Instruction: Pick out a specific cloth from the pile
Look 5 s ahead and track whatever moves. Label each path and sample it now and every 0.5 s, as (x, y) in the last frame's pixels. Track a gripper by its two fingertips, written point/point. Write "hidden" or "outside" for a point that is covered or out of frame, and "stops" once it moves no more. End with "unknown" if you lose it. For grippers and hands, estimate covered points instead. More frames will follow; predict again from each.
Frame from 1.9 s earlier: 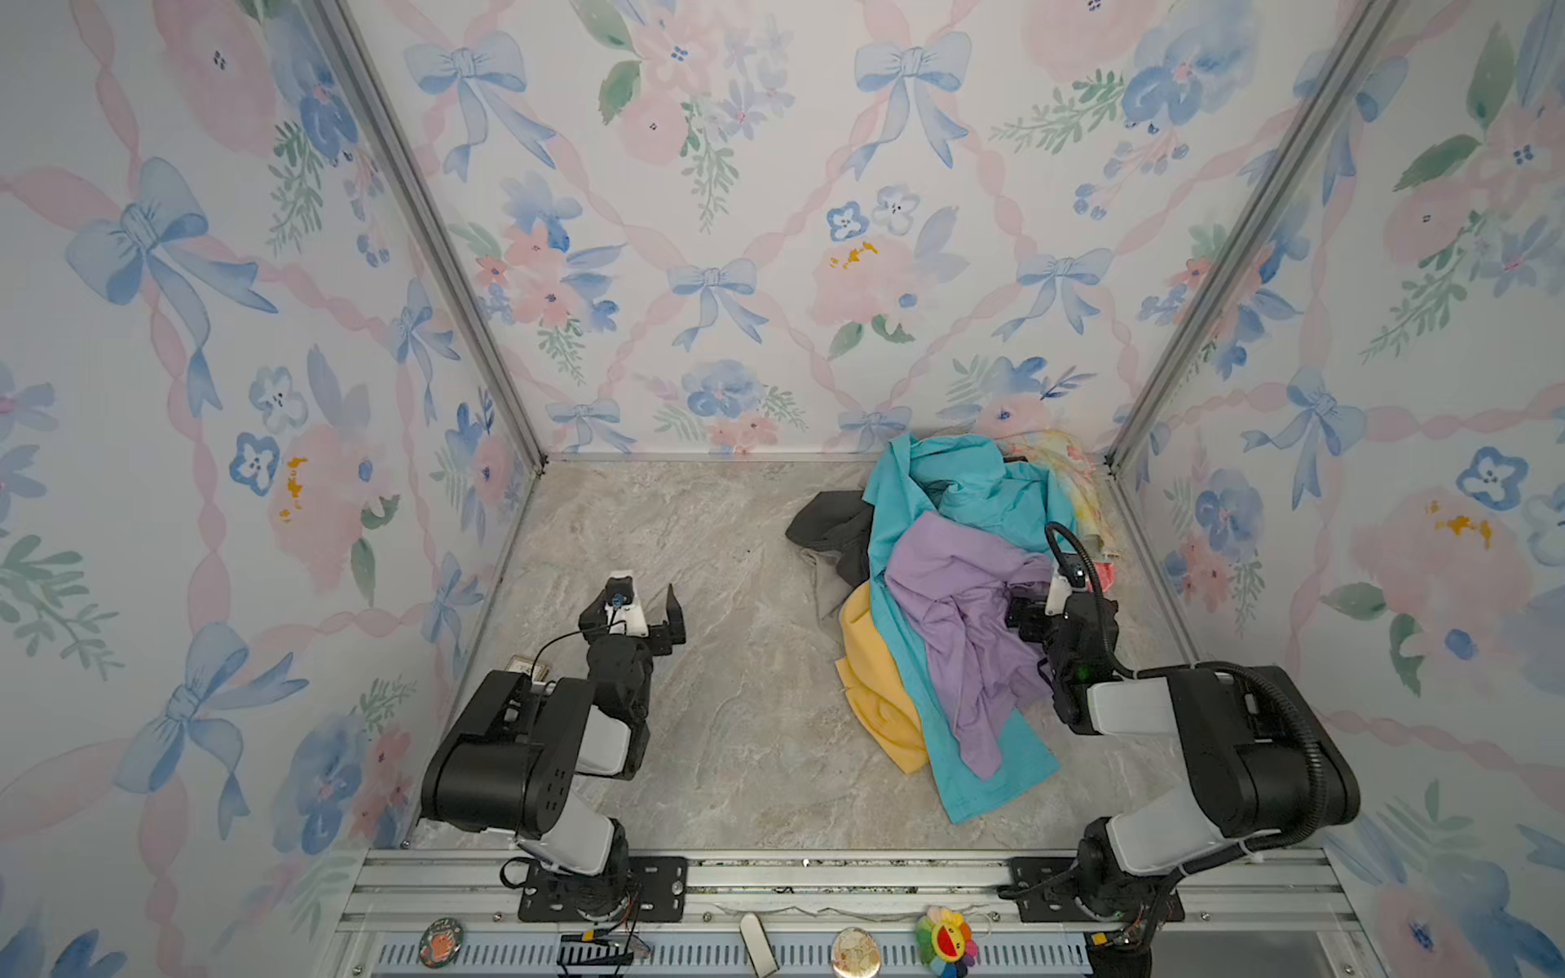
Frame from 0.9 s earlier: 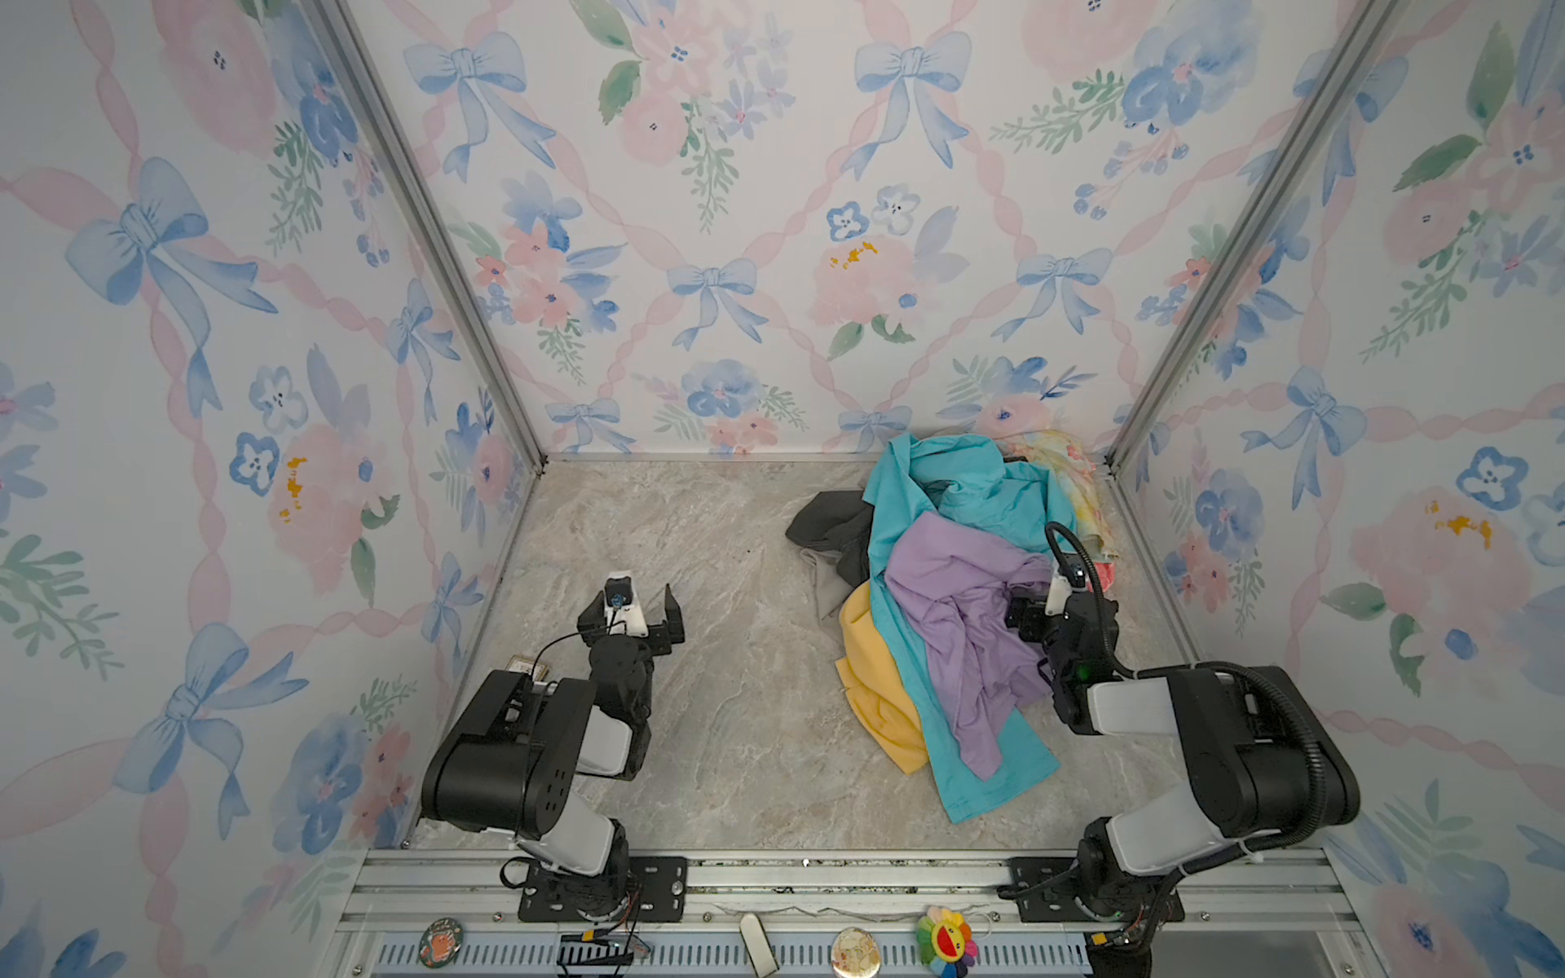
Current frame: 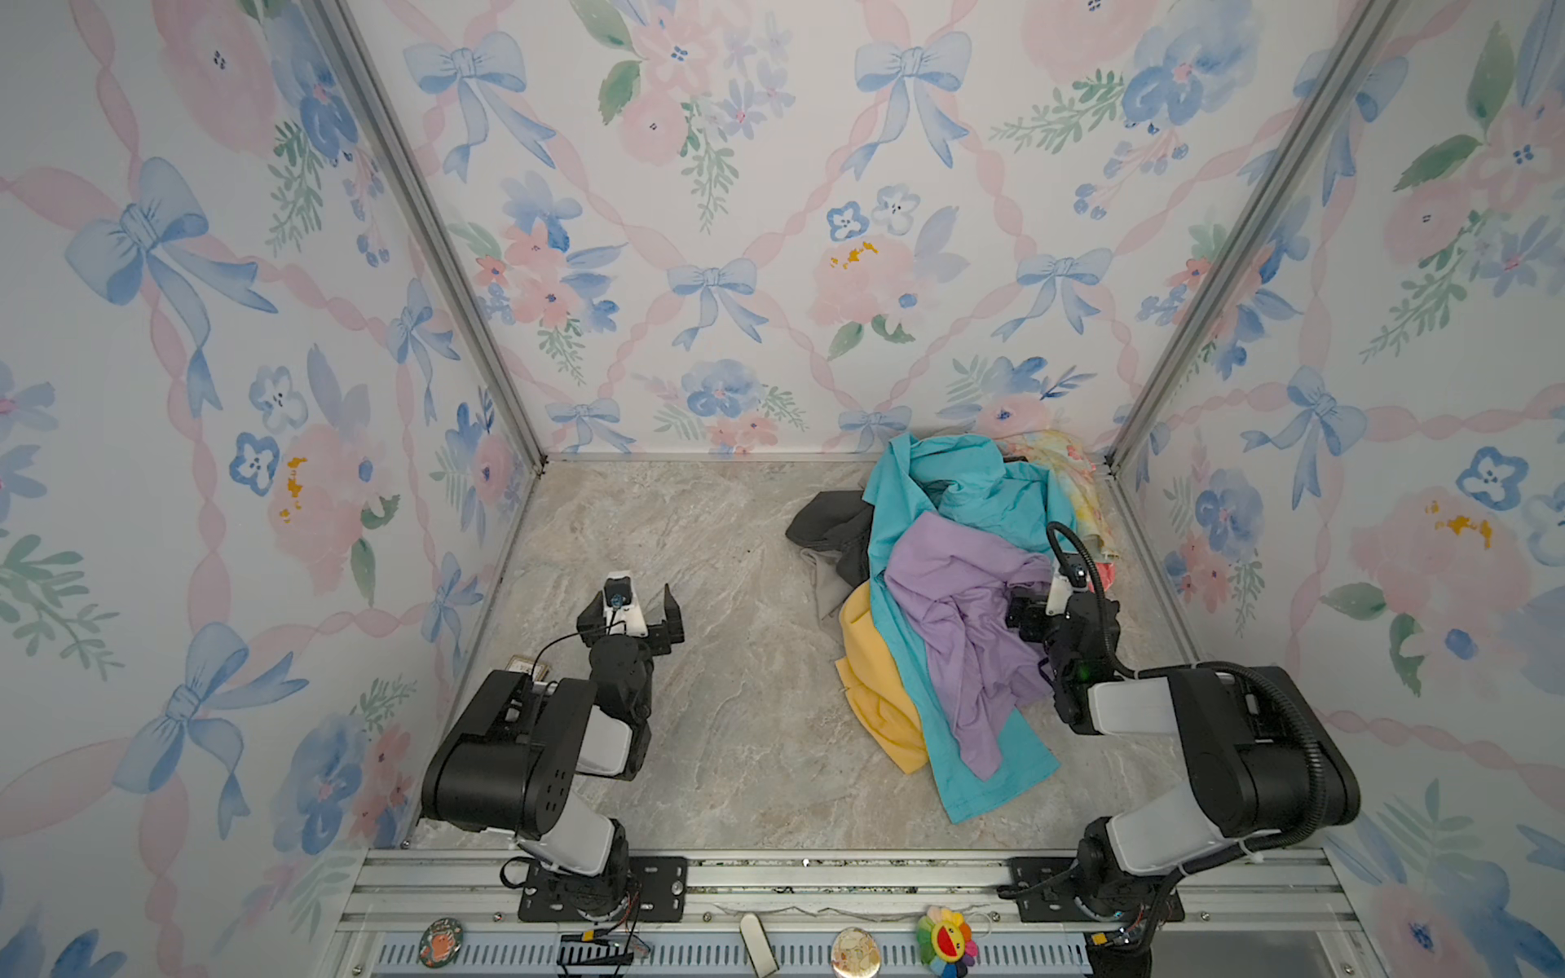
robot's left gripper: (606, 594)/(669, 589) (610, 592)/(673, 588) (619, 568)/(685, 565) (652, 520)/(716, 516) (714, 518)/(767, 519) (736, 528)/(786, 533) (821, 501)/(876, 530) (827, 532)/(879, 571) (826, 537)/(878, 577) (826, 540)/(877, 580) (841, 547)/(890, 585)
robot's right gripper: (1014, 586)/(1074, 591) (1015, 588)/(1075, 593) (1036, 573)/(1099, 583) (1094, 548)/(1162, 576) (1043, 519)/(1115, 534) (1022, 516)/(1092, 524) (1065, 502)/(1126, 530) (1102, 512)/(1149, 557) (1105, 514)/(1144, 563) (1105, 509)/(1143, 555) (1104, 494)/(1145, 534)

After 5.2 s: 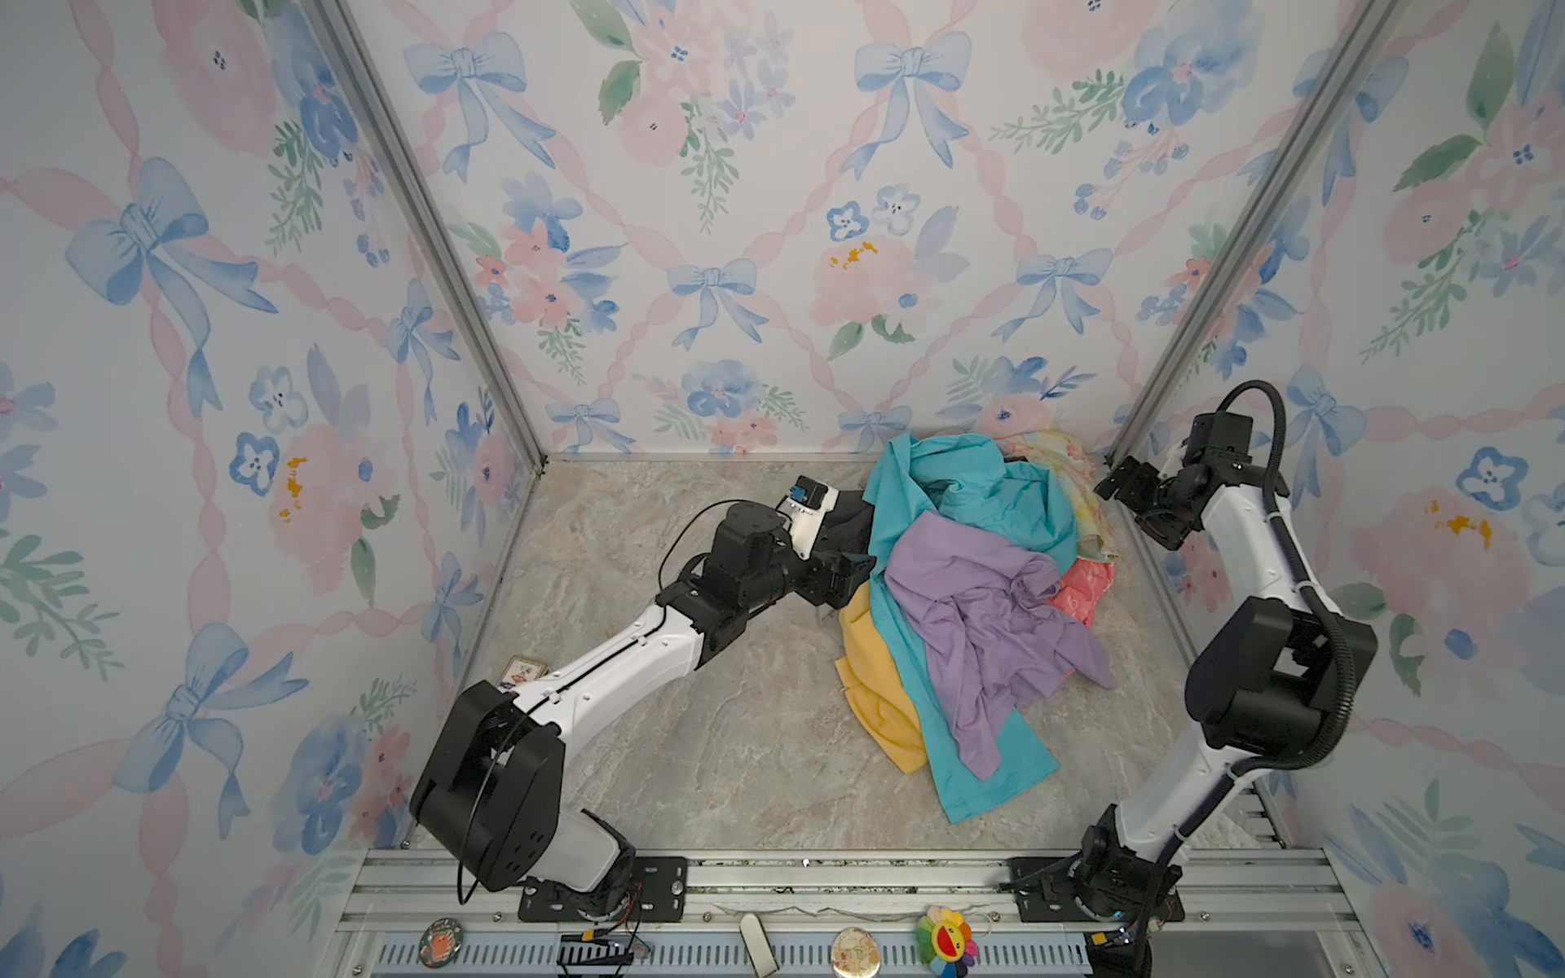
robot's left gripper: (825, 533)/(874, 561) (815, 516)/(862, 539) (824, 519)/(872, 543) (821, 520)/(871, 544) (791, 523)/(844, 532) (787, 524)/(842, 530) (863, 543)/(915, 583) (872, 551)/(917, 601) (872, 552)/(917, 602) (868, 552)/(915, 599) (864, 547)/(912, 590)
robot's right gripper: (1096, 489)/(1141, 525) (1086, 469)/(1131, 496) (1078, 474)/(1123, 498) (1070, 501)/(1116, 523) (1033, 477)/(1093, 480) (1040, 494)/(1106, 499) (1111, 549)/(1154, 588) (1091, 567)/(1126, 604) (1078, 579)/(1109, 608) (1068, 581)/(1085, 597) (1089, 557)/(1090, 558)

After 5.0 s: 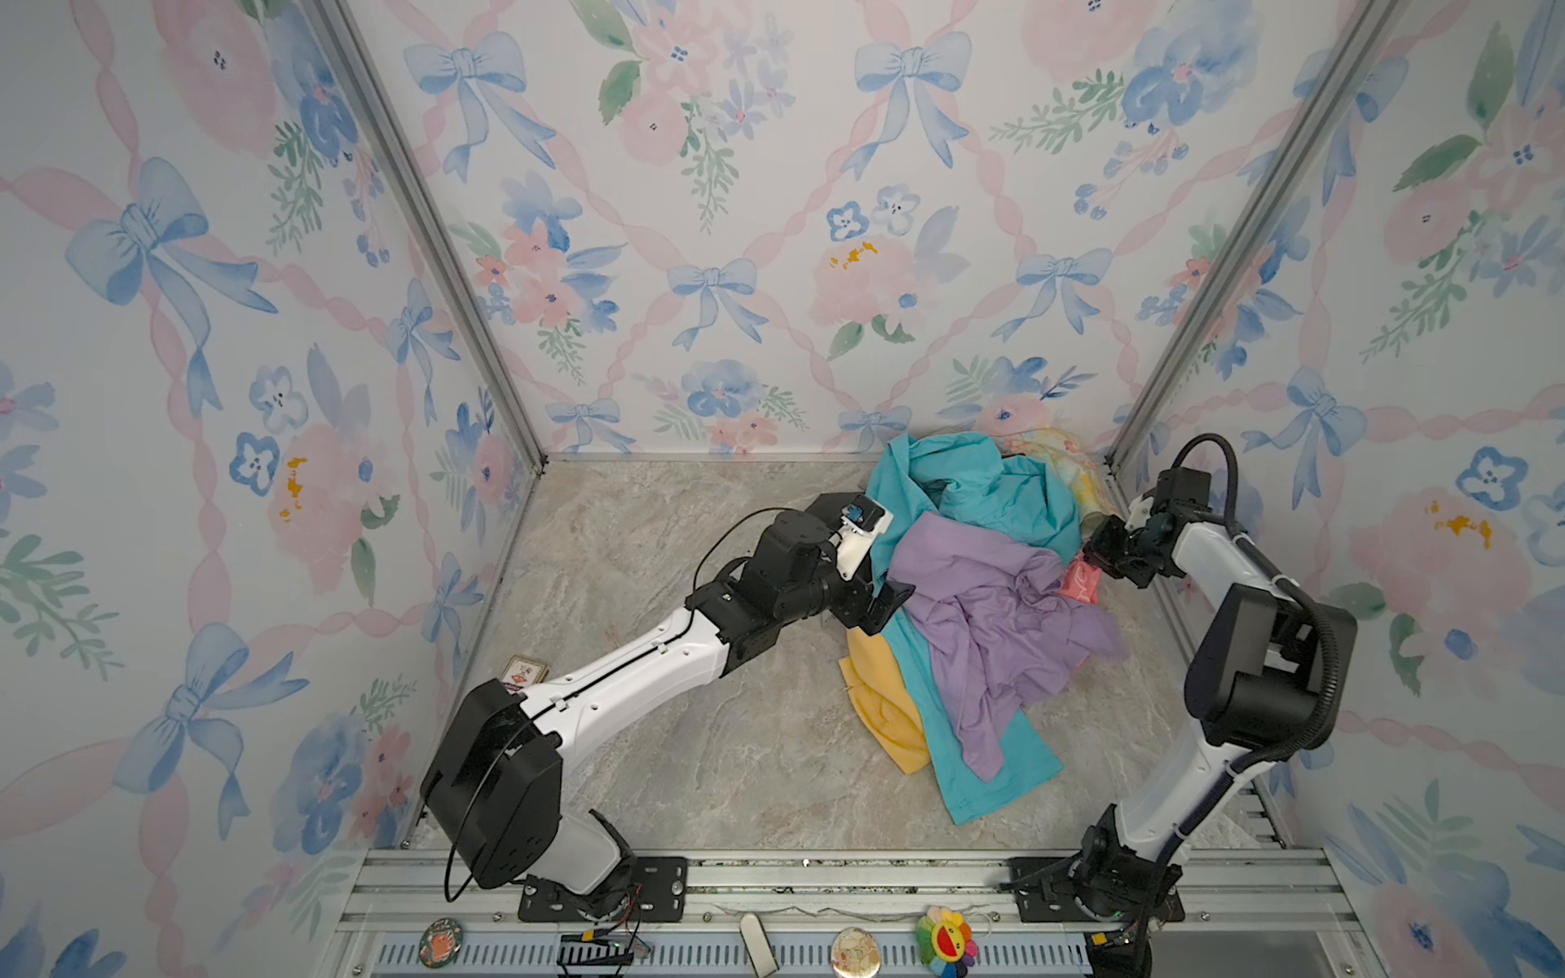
pink patterned cloth: (1081, 579) (1091, 566) (1124, 554) (1143, 548) (1149, 502) (1119, 465) (1060, 448) (981, 433) (891, 468) (851, 479) (839, 495)
robot's left gripper: (864, 547)/(912, 590) (860, 545)/(909, 586) (859, 545)/(908, 585) (858, 545)/(908, 584) (857, 543)/(907, 581) (855, 539)/(906, 577) (822, 515)/(875, 544) (755, 475)/(813, 494) (650, 445)/(711, 447) (637, 439)/(695, 440) (733, 423)/(785, 452)
robot's right gripper: (1089, 557)/(1090, 558) (1094, 532)/(1096, 533) (1131, 466)/(1133, 467) (1144, 425)/(1146, 426) (1156, 373)/(1158, 374) (1173, 317)/(1176, 318) (1133, 285)/(1136, 285) (1054, 258)/(1057, 257) (887, 285)/(889, 284) (815, 315)/(818, 314) (793, 338)/(795, 337)

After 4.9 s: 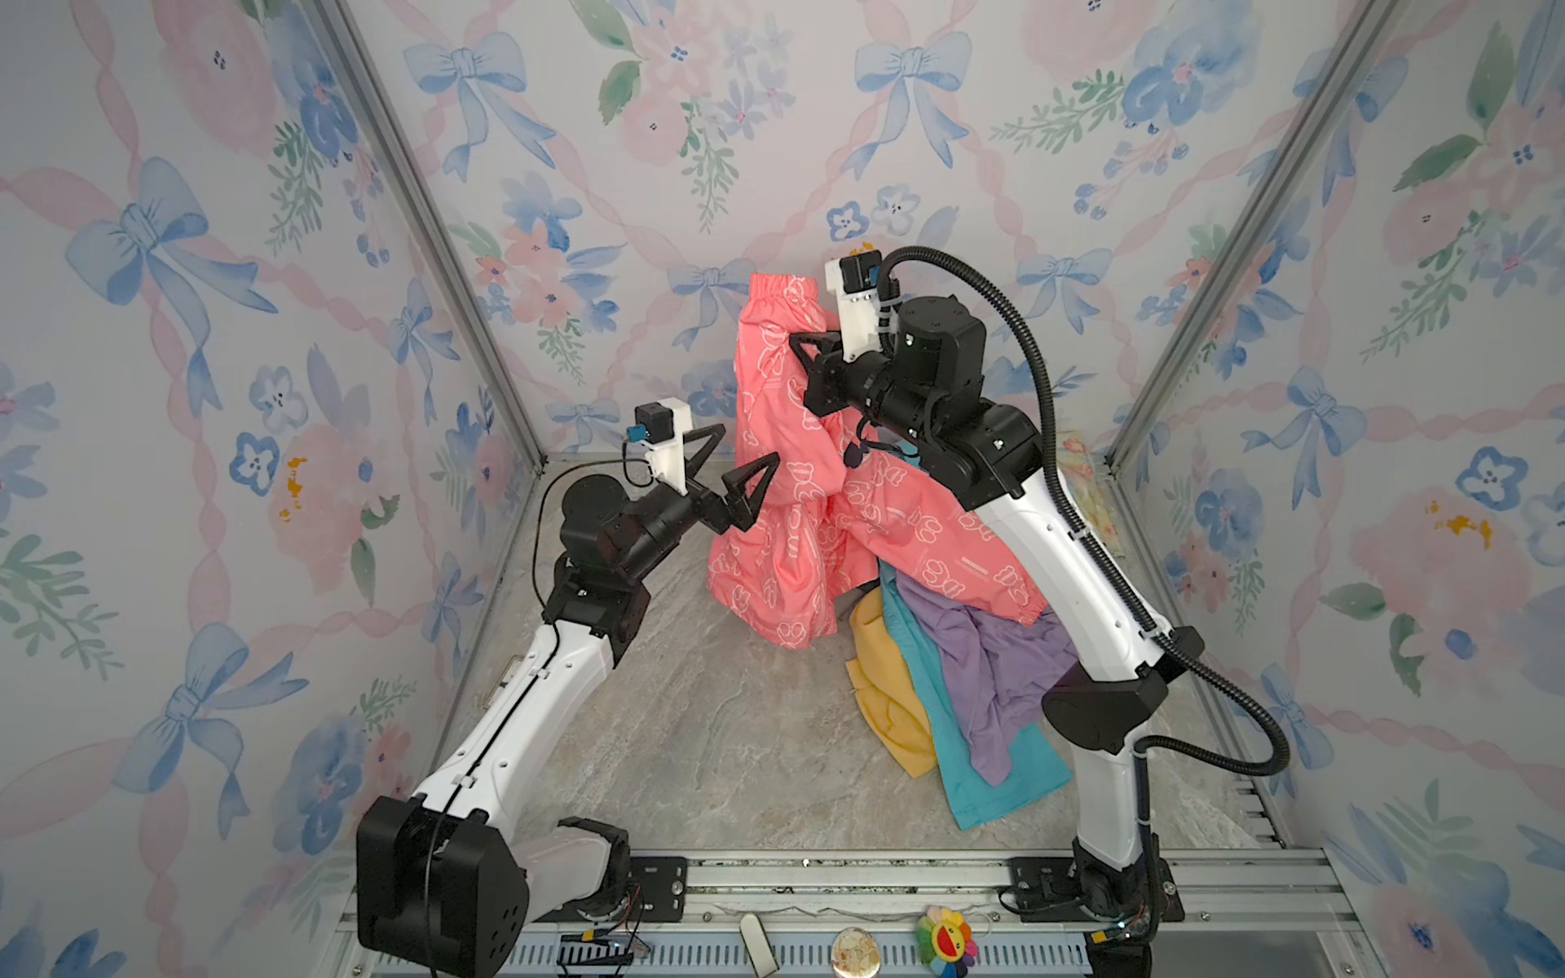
pink patterned cloth: (839, 494) (841, 501) (844, 501) (832, 492) (749, 441) (639, 397) (653, 459) (625, 467) (604, 458) (636, 507) (636, 524)
robot's left gripper: (723, 430)/(776, 458) (768, 409)/(825, 432) (793, 401)/(797, 402) (780, 389)/(783, 390) (667, 310)/(671, 310) (625, 282)/(630, 282) (607, 348)/(612, 349) (568, 350)/(572, 350) (569, 356)/(573, 356) (609, 426)/(612, 425) (617, 461)/(621, 461)
robot's right gripper: (794, 336)/(797, 335) (784, 351)/(785, 350) (780, 357)/(782, 357) (784, 369)/(796, 367) (803, 407)/(857, 393) (814, 450)/(874, 428) (812, 480)/(868, 455) (813, 488)/(869, 461) (811, 491)/(866, 464) (805, 515)/(858, 486) (804, 537)/(855, 506)

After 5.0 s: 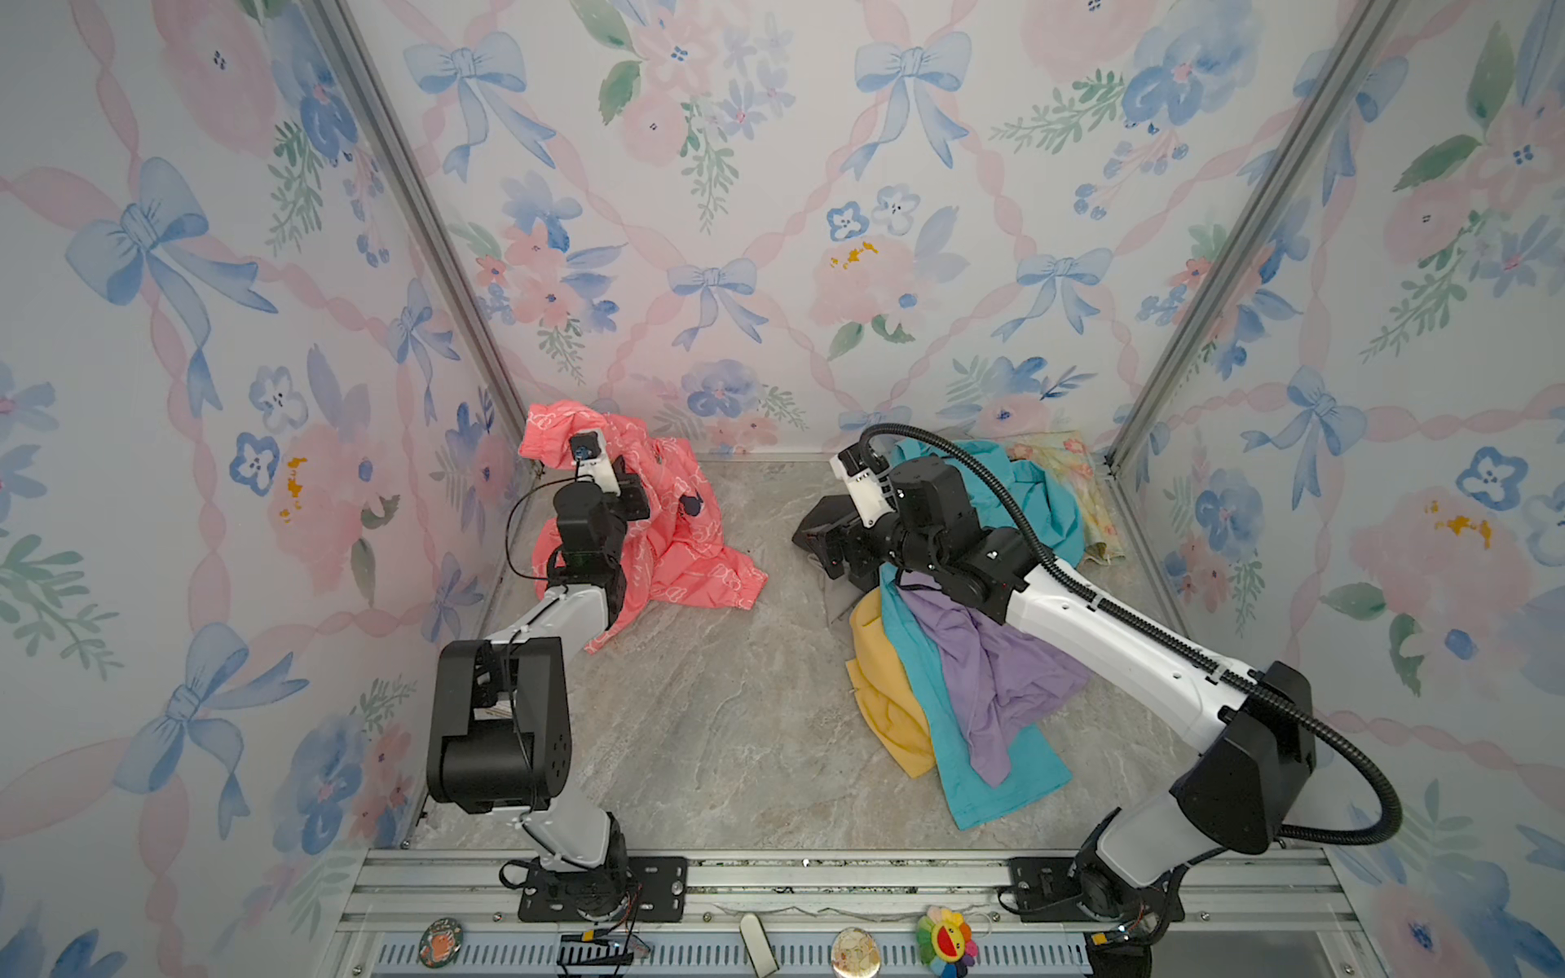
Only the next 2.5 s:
robot's left gripper: (617, 461)/(621, 460) (609, 496)/(647, 489) (597, 518)/(657, 506) (608, 590)/(669, 581) stops
robot's right gripper: (804, 537)/(855, 505) (811, 552)/(862, 521) (865, 537)/(919, 511) (994, 573)/(1059, 568) (1023, 591)/(1084, 596) (1012, 589)/(1071, 594)

